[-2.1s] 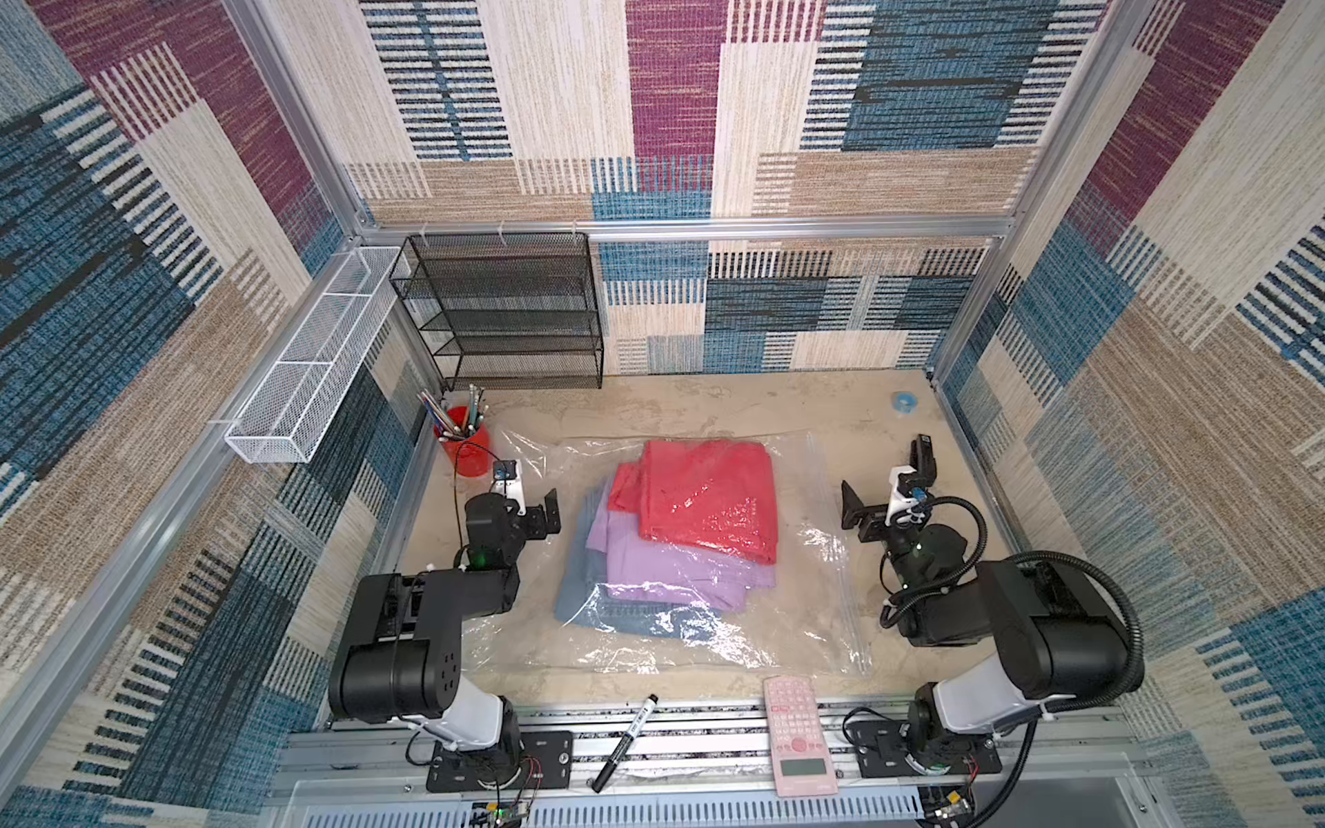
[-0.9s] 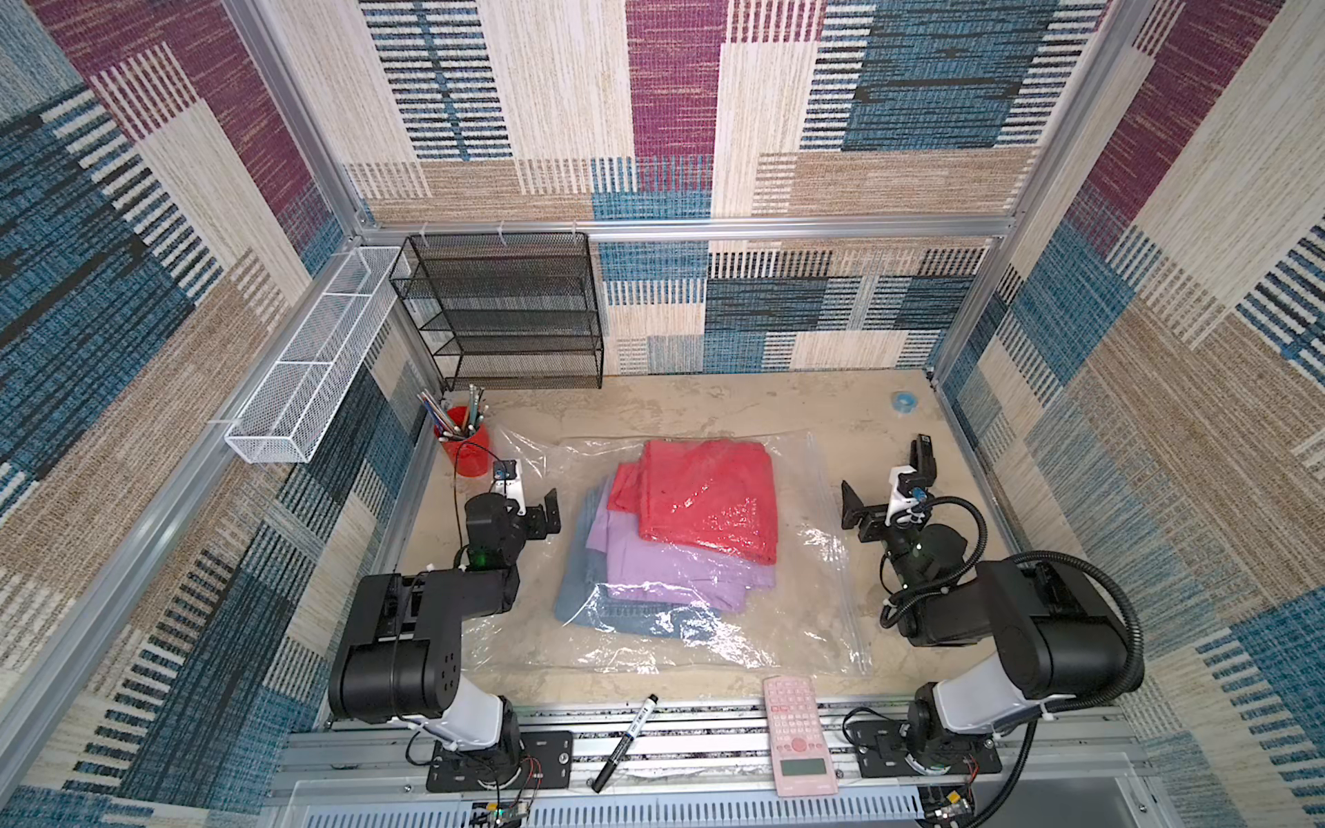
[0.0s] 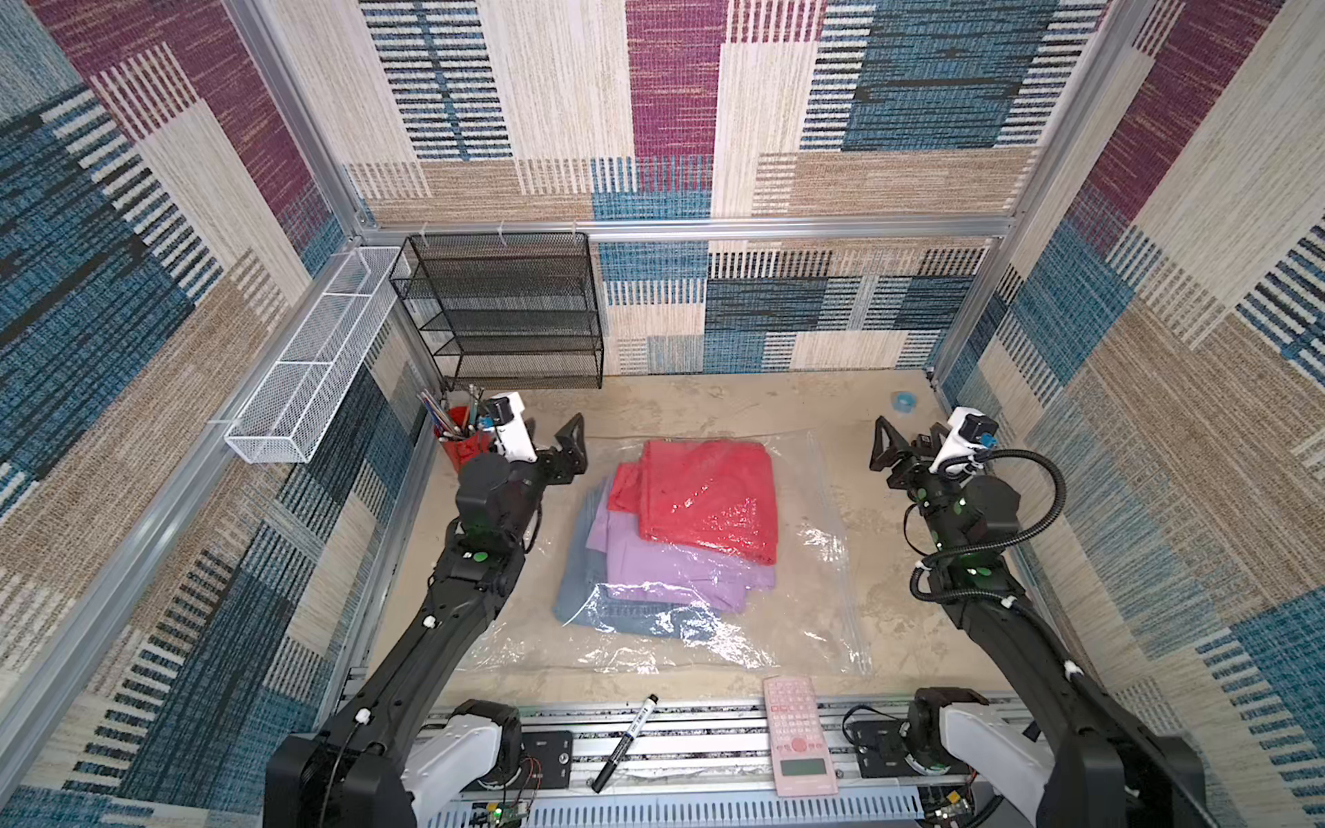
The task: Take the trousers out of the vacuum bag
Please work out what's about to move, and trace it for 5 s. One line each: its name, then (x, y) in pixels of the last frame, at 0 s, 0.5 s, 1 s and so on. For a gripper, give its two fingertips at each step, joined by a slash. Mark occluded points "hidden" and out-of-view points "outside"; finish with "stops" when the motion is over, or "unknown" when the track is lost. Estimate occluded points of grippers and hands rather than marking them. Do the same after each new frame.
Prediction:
robot's left gripper: (536, 422)/(581, 418) (753, 458)/(799, 474) (838, 508)/(882, 538) (821, 528)/(855, 553) (829, 536)/(829, 536) (806, 513)/(829, 526) (804, 525)/(850, 543) (815, 533)/(834, 541) (814, 533)/(829, 539) (819, 535)/(820, 536) (824, 524)/(826, 524)
robot's right gripper: (881, 419)/(933, 426) (944, 435)/(1001, 455) (949, 447)/(1009, 470) (947, 455)/(1007, 477) (946, 457)/(1006, 478) (945, 457)/(1005, 478) (943, 459)/(1002, 479) (941, 459)/(1000, 479) (941, 460)/(999, 479) (941, 460)/(1000, 480) (930, 458)/(988, 474)

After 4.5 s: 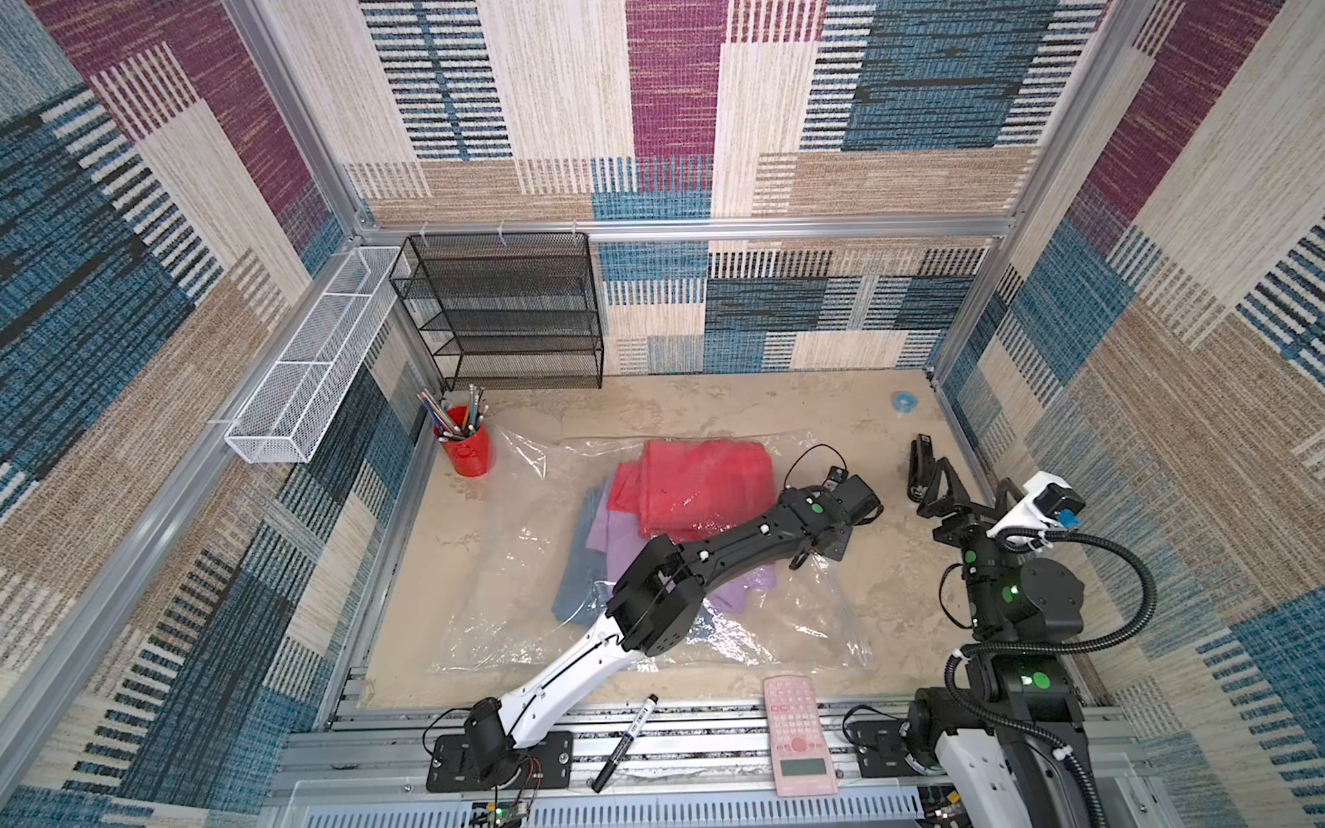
red folded trousers: (702, 497) (706, 503) (710, 508) (710, 509) (710, 509) (708, 511) (712, 520) stops
robot's left gripper: (819, 535)/(820, 536) (824, 524)/(826, 524) (804, 523)/(805, 523) (807, 527)/(811, 528) (814, 525)/(815, 525) (802, 498)/(803, 498) (801, 513)/(802, 513) stops
robot's right gripper: (941, 460)/(1000, 480) (930, 458)/(988, 474) (876, 461)/(919, 464) (833, 510)/(854, 518) (826, 511)/(839, 520) (825, 521)/(839, 525) (815, 527)/(818, 533) (814, 522)/(819, 532) (815, 516)/(827, 524) (811, 554)/(826, 565) (815, 532)/(819, 535)

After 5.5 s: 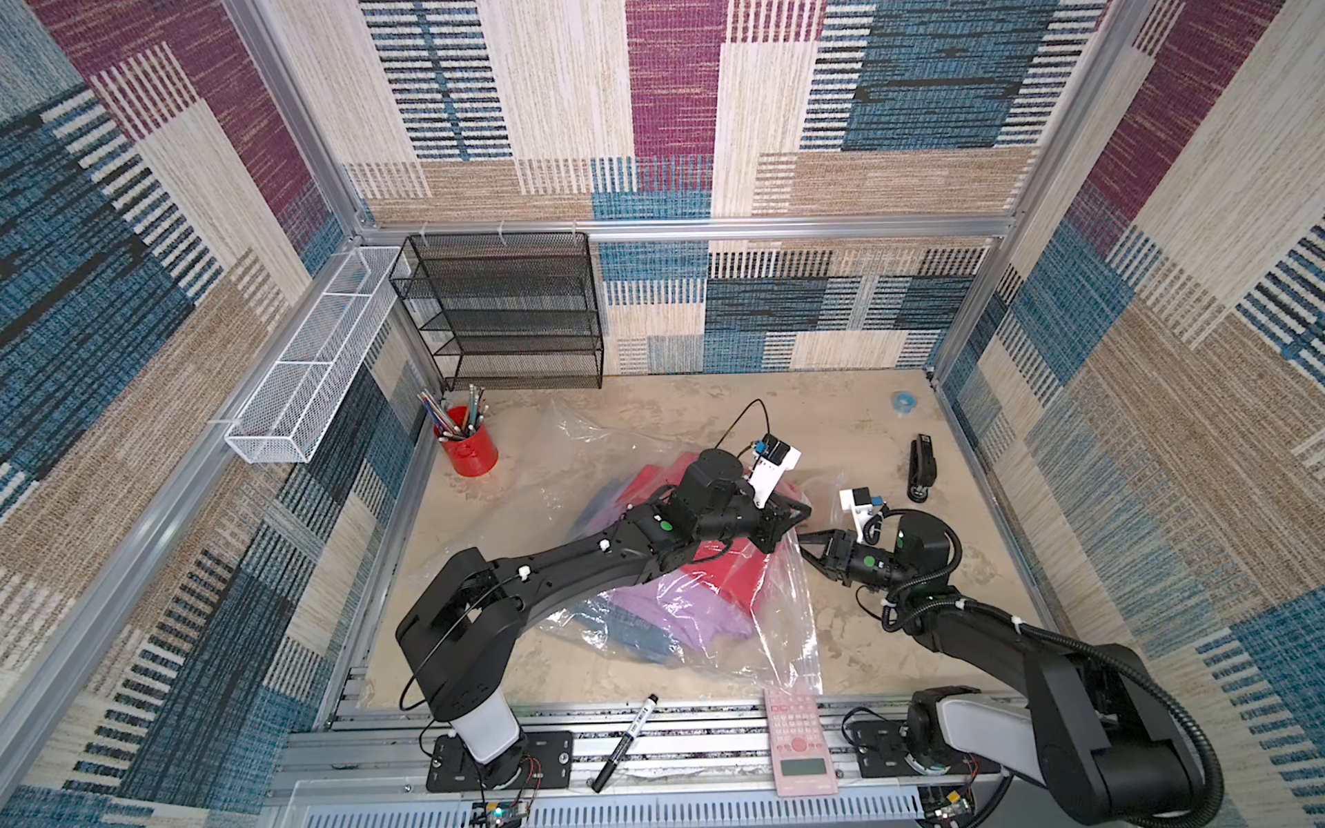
robot's right gripper: (789, 539)/(791, 542) (793, 562)/(799, 570) (790, 553)/(803, 570) (778, 541)/(787, 556) (783, 549)/(796, 564) (775, 552)/(787, 569) (775, 538)/(783, 551) (772, 542)/(781, 557) (760, 539)/(767, 554) (753, 538)/(756, 546) (764, 522)/(765, 524)

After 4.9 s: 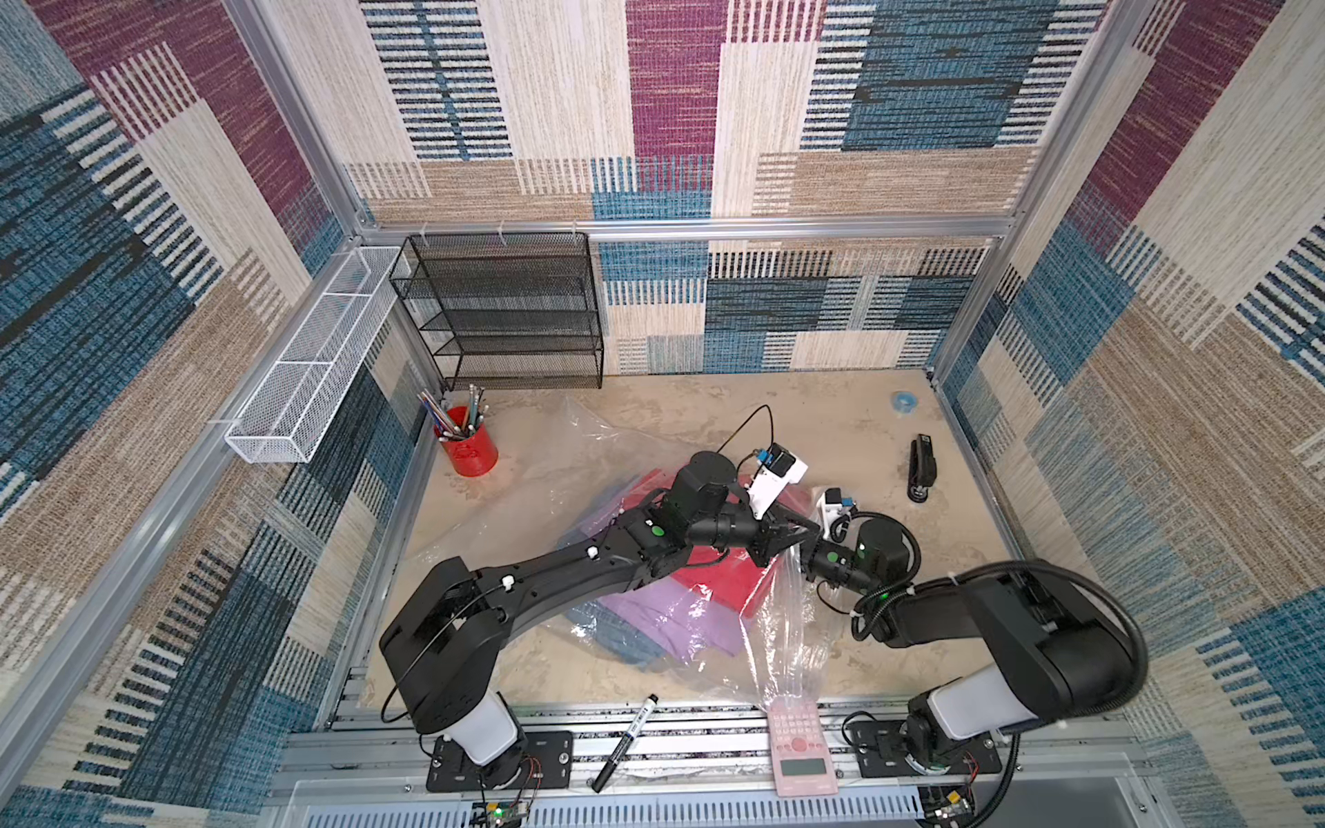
red folded trousers: (723, 534) (749, 540) (787, 540) (825, 533) (867, 524) (912, 501) (894, 460) (913, 423) (864, 393) (846, 384) (849, 441)
robot's left gripper: (817, 530)/(817, 530) (810, 512)/(810, 512) (803, 499)/(803, 499) (793, 485)/(794, 485) (770, 464)/(771, 464) (743, 456)/(744, 456) (706, 457)/(707, 457) (679, 457)/(680, 457) (681, 458)/(682, 458) (689, 459)/(690, 460) (697, 459)/(697, 460)
robot's right gripper: (760, 531)/(760, 533) (787, 532)/(789, 533) (816, 530)/(818, 532) (857, 520)/(861, 522) (903, 504)/(907, 505) (929, 478)/(934, 480) (907, 423)/(913, 425) (934, 384)/(940, 386) (879, 354)/(884, 355) (861, 339)/(865, 341) (856, 424)/(860, 426)

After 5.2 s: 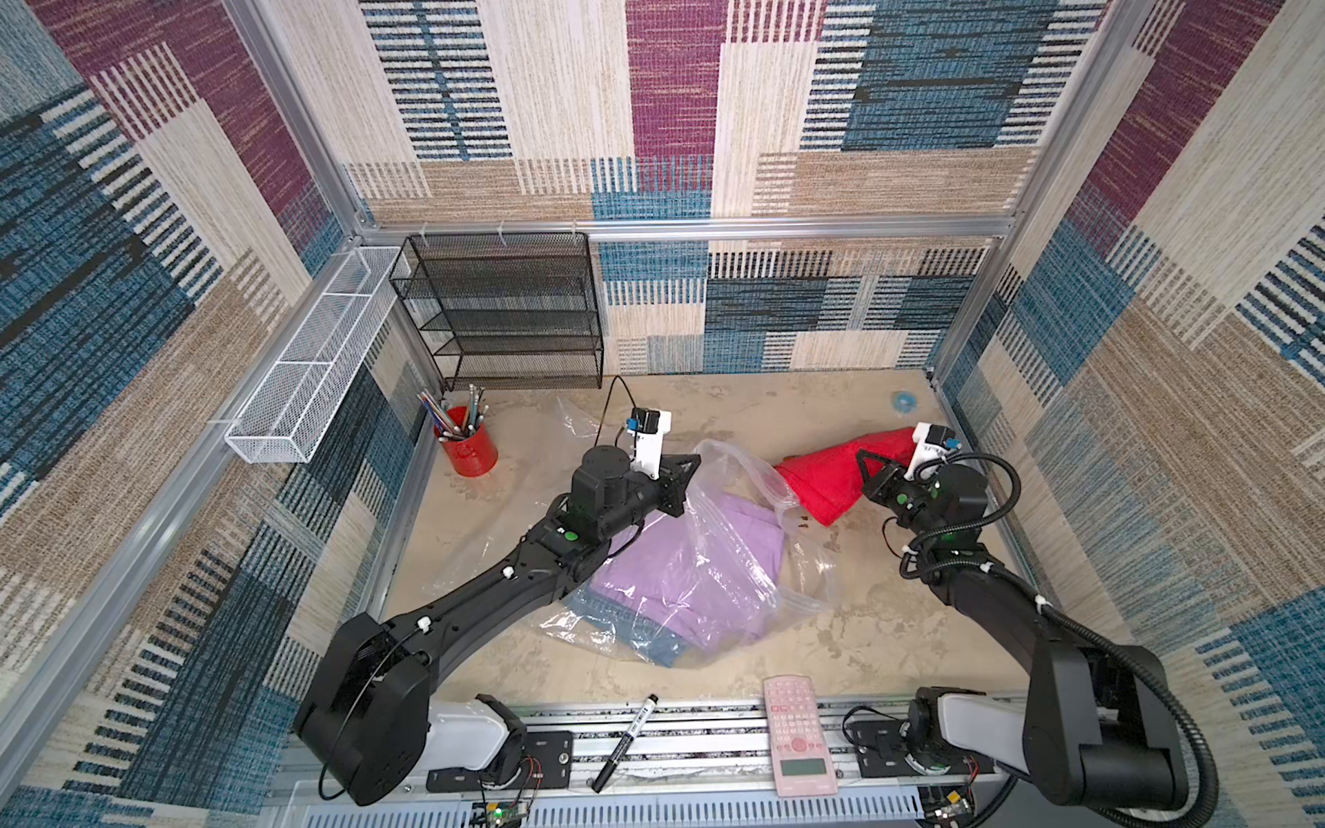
red folded trousers: (851, 470) (845, 491) (840, 495) (836, 499) (834, 496) (831, 479) (828, 461) stops
robot's left gripper: (698, 459)/(699, 459) (703, 451)/(703, 451) (708, 451)/(709, 452) (711, 452)/(712, 453) (716, 447)/(716, 447) (719, 445)/(720, 445) (722, 445)/(722, 445) (758, 465)/(758, 465) (766, 463)/(767, 464) (771, 479)/(771, 479) (774, 496)/(775, 496)
robot's right gripper: (859, 452)/(862, 454) (847, 481)/(877, 498) (852, 455)/(873, 463) (836, 493)/(837, 494) (819, 493)/(821, 494) (810, 460)/(811, 461) (815, 416)/(816, 417) (855, 434)/(870, 429) (820, 549)/(831, 551) (793, 578)/(808, 590) (777, 565)/(795, 578)

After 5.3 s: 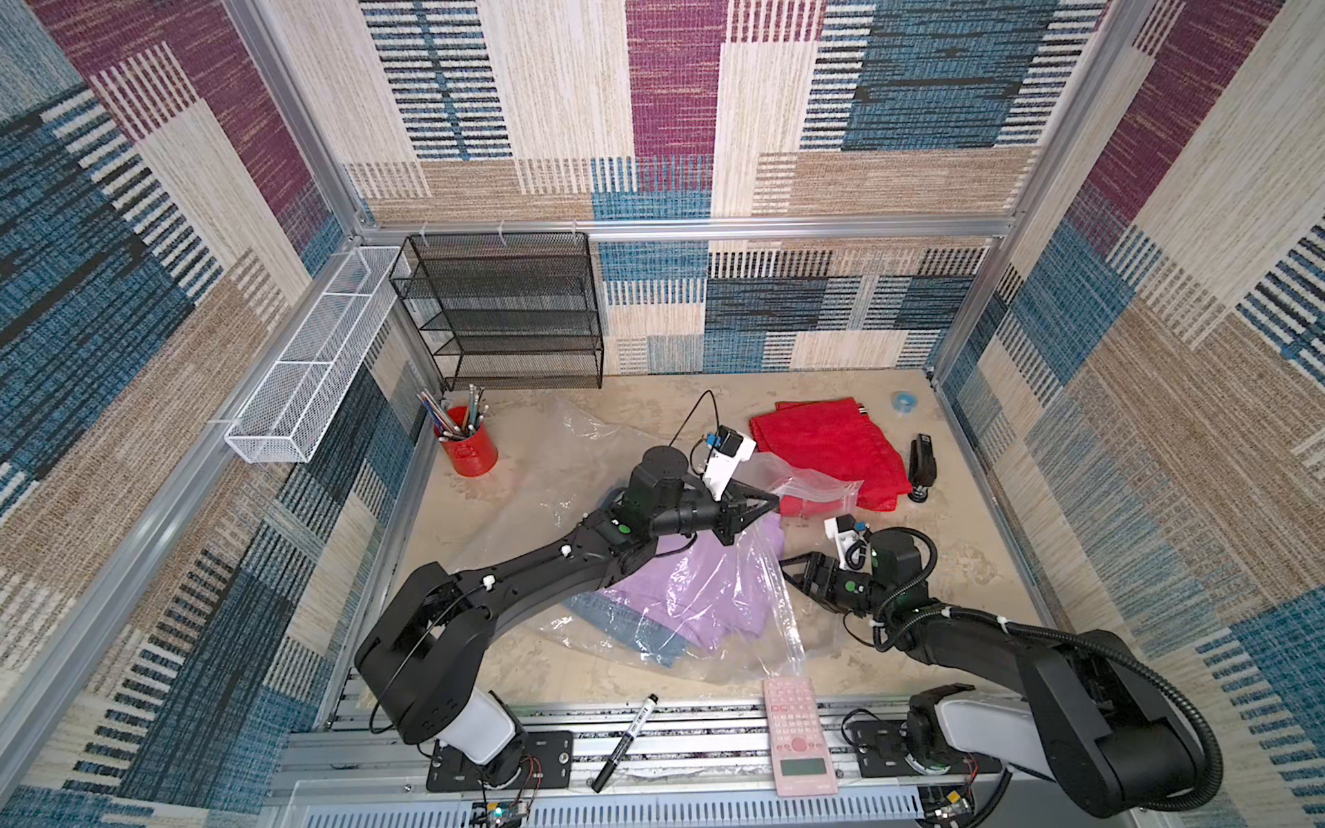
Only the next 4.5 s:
purple folded trousers: (696, 567) (696, 567) (696, 567) (696, 567) (696, 567) (696, 567) (696, 567) (696, 567) (711, 549) (723, 536)
robot's right gripper: (775, 566)/(792, 579) (762, 568)/(778, 580) (752, 557)/(763, 570) (751, 557)/(760, 570) (737, 579)/(744, 599) (738, 567)/(747, 580) (733, 566)/(742, 582) (735, 573)/(737, 576) (743, 533)/(743, 533) (761, 531)/(762, 531)

